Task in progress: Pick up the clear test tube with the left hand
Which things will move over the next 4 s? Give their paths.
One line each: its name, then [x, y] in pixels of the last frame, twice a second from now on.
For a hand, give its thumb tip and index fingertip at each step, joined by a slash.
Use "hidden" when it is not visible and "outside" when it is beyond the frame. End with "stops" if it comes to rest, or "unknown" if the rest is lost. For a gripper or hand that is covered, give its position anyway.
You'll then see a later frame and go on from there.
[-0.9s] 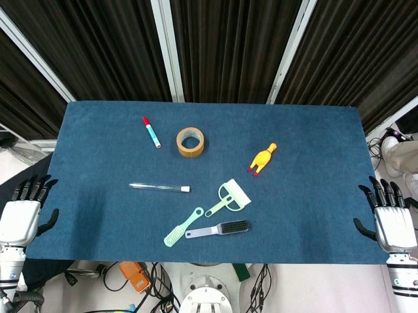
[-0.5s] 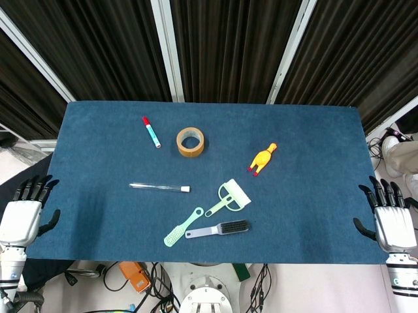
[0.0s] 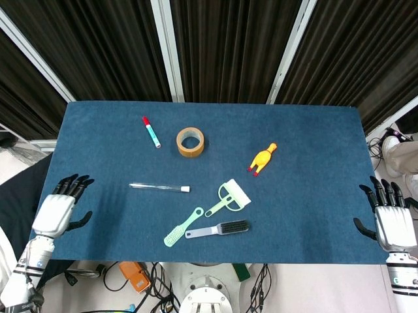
left robot hand: [91, 212]/[93, 181] [135, 196]/[143, 172] [147, 190]/[154, 172] [150, 190]/[156, 175] [151, 191]/[155, 179] [152, 191]/[155, 183] [155, 191]/[156, 184] [156, 191]/[157, 186] [151, 188]/[153, 182]

